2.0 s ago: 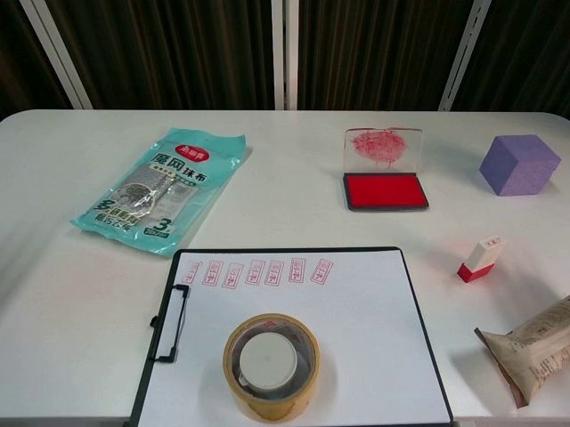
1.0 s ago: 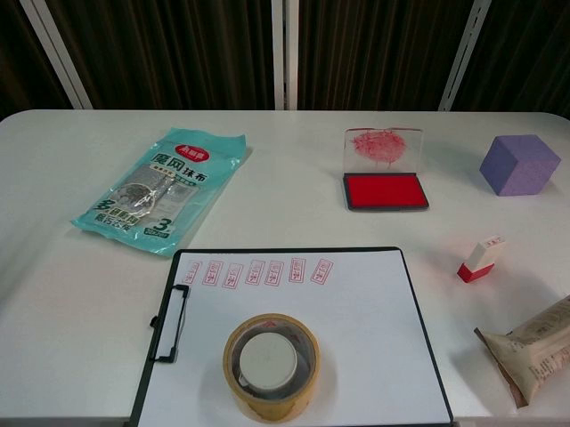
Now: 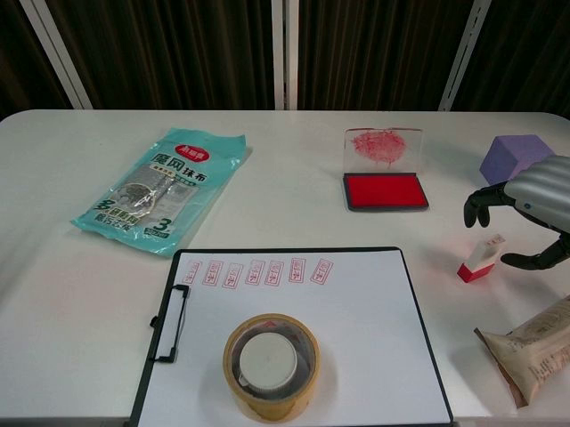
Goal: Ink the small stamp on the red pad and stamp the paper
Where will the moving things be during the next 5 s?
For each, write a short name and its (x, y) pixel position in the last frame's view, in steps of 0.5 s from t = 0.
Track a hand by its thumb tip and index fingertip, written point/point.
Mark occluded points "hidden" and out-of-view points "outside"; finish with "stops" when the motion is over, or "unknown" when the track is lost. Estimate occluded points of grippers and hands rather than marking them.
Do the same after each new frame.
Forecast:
small white and red stamp: (481, 259) (481, 259) (481, 258) (476, 246) (465, 193) (419, 169) (399, 171) (398, 177) (398, 177) (398, 164) (391, 152)
five-fingered robot hand: (502, 258)/(469, 225) (490, 263)/(465, 238) (486, 261)/(467, 242) (480, 249)/(468, 237) (469, 195)/(458, 181) (419, 168)/(409, 157) (397, 170)/(388, 160) (395, 178)/(386, 168) (394, 181)/(386, 171) (395, 168)/(386, 157) (391, 155)/(380, 145)

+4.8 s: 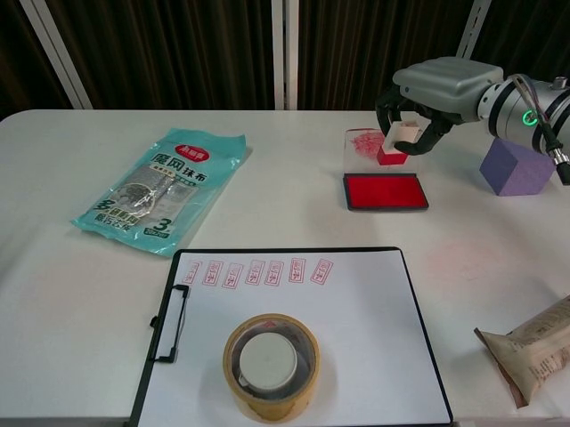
small white and red stamp: (397, 143) (382, 165) (389, 204) (392, 238) (375, 248) (359, 255) (354, 256) (353, 259) stops
five-fingered robot hand: (396, 145)/(387, 134) (383, 169)/(368, 161) (395, 209)/(377, 205) (401, 243)/(381, 243) (383, 253)/(365, 253) (368, 260)/(350, 259) (361, 261)/(344, 260) (360, 263)/(343, 263) (358, 267)/(342, 266) (357, 270)/(341, 268) (356, 265)/(340, 264)

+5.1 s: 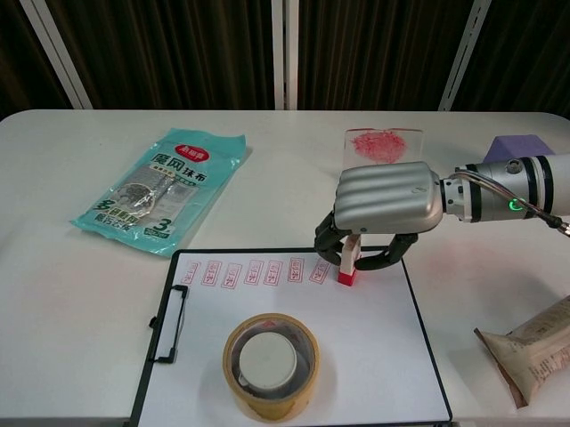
small white and red stamp: (350, 258) (353, 205) (422, 183) (471, 220) (479, 236) (471, 244) (467, 248) stops
five-fingered robot hand: (355, 264)/(339, 263) (359, 213)/(343, 207) (426, 192)/(411, 184) (475, 229)/(460, 221) (482, 245)/(467, 238) (475, 252)/(460, 244) (470, 256)/(456, 247) (470, 260)/(448, 248) (473, 261)/(431, 241) (484, 257)/(420, 220) (500, 254)/(421, 203)

